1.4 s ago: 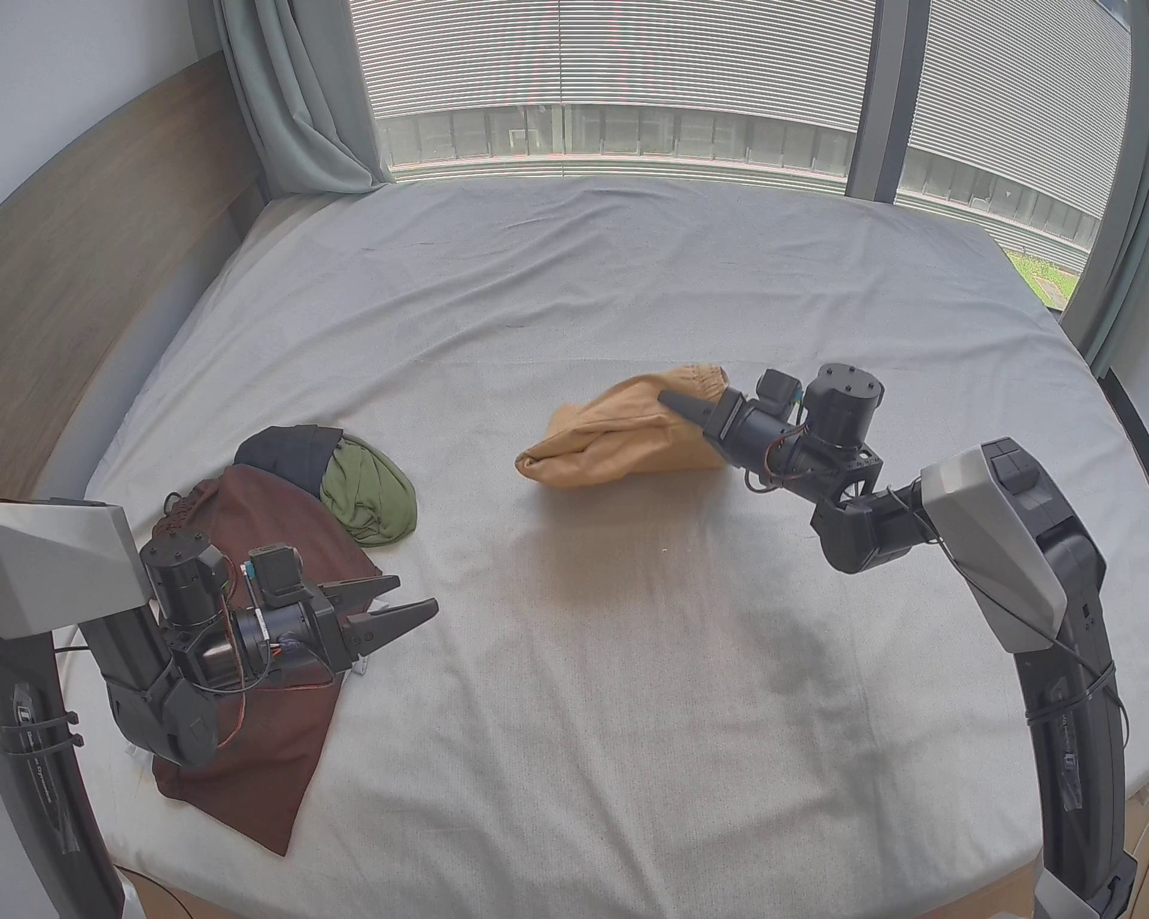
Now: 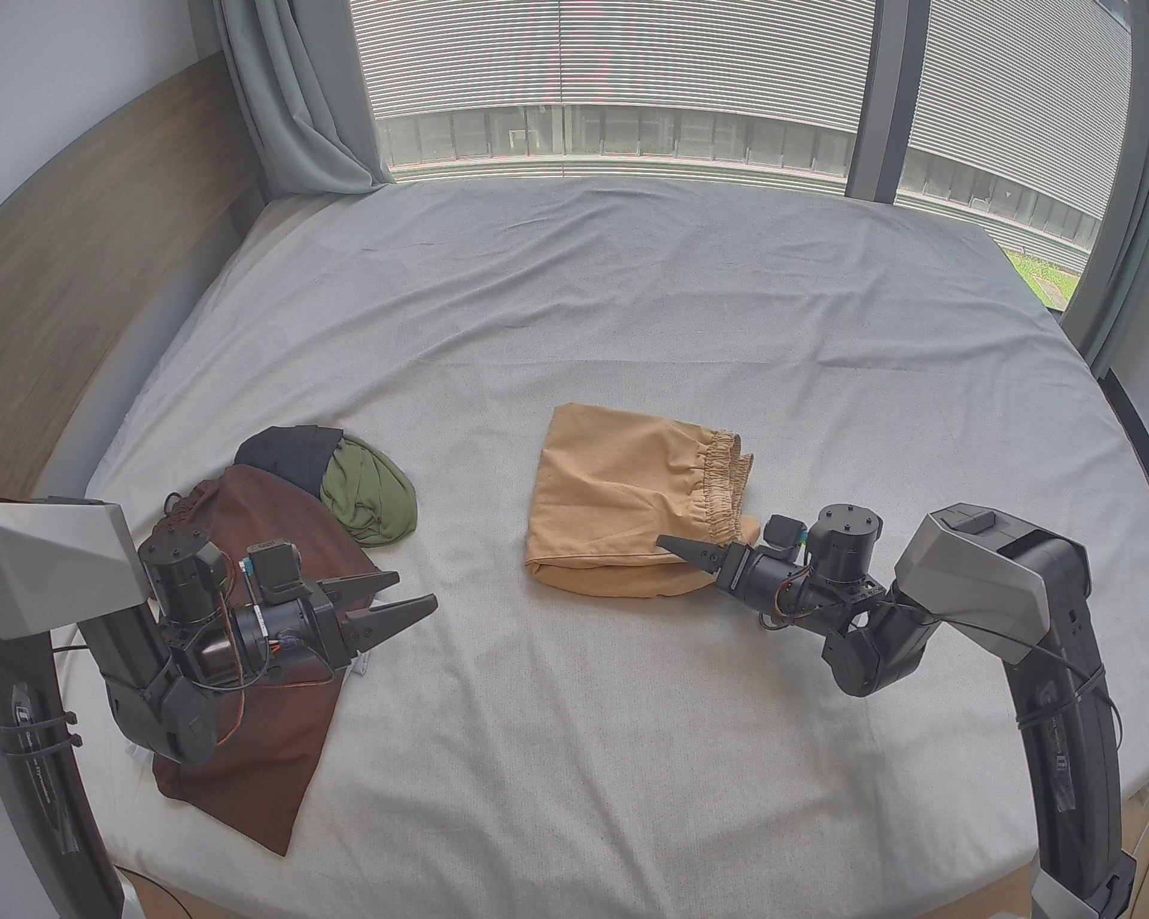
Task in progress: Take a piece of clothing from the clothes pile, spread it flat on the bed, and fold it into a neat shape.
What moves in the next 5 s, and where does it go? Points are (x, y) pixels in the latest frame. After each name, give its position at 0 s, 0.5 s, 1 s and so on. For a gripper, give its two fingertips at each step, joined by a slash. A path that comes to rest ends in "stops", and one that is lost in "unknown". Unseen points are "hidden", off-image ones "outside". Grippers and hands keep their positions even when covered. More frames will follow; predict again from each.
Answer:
robot's left gripper: (398, 578)/(434, 604) (394, 575)/(429, 599) (391, 567)/(426, 592) (390, 567)/(425, 591) (388, 567)/(424, 591) (398, 551)/(433, 581) (441, 549)/(480, 634) (358, 598)/(393, 765) (192, 692)/(229, 854) (139, 802)/(215, 896) (49, 769)/(130, 812)
robot's right gripper: (664, 540)/(697, 560) (727, 512)/(760, 536) (714, 453)/(747, 477) (665, 487)/(701, 507) (659, 525)/(696, 538) (706, 445)/(746, 458) (846, 537)/(896, 505) (1068, 555)/(1093, 497) (1086, 737)/(1133, 665) (1091, 758)/(1146, 710) (1093, 760)/(1148, 716)

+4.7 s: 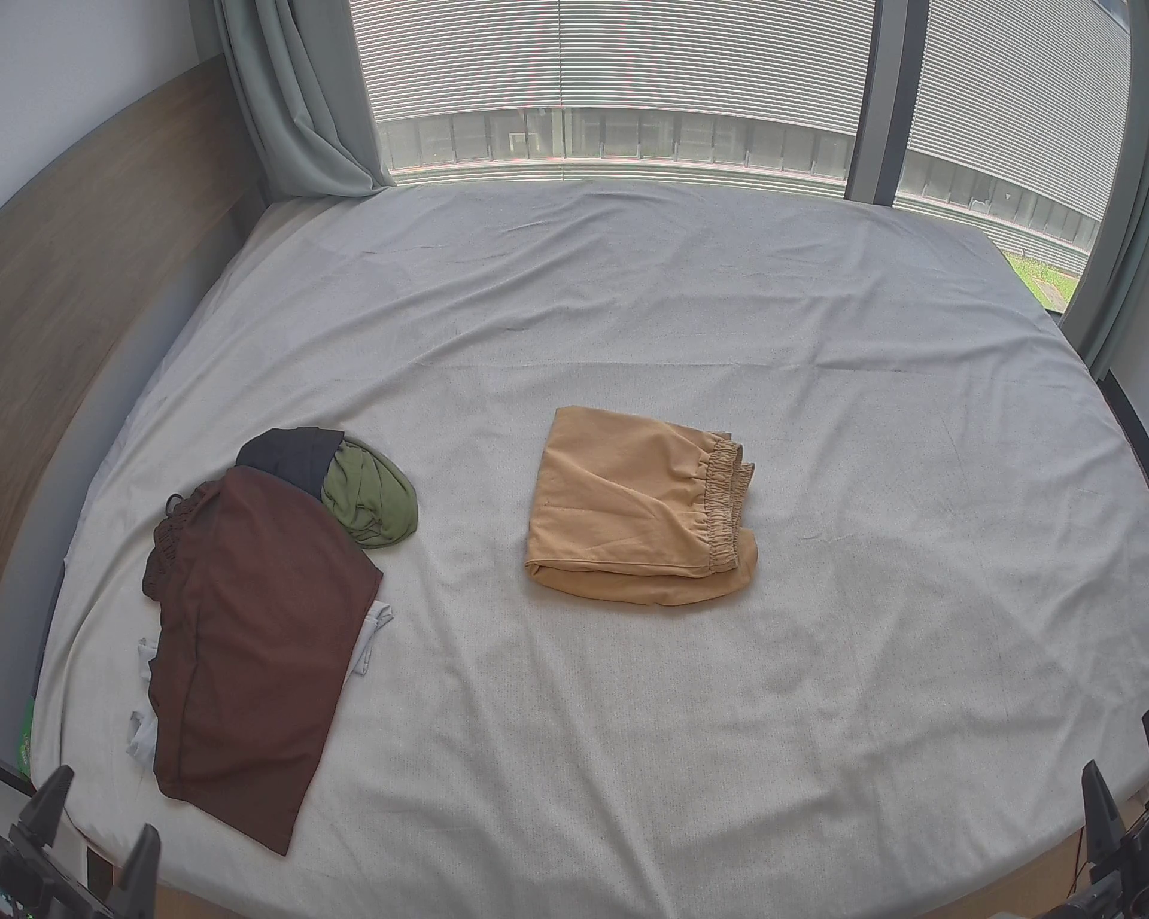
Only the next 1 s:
robot's left gripper: (73, 770)/(152, 828) (50, 769)/(131, 814) (51, 770)/(132, 814)
robot's right gripper: (1091, 762)/(1147, 713) (1108, 743)/outside (1097, 754)/outside

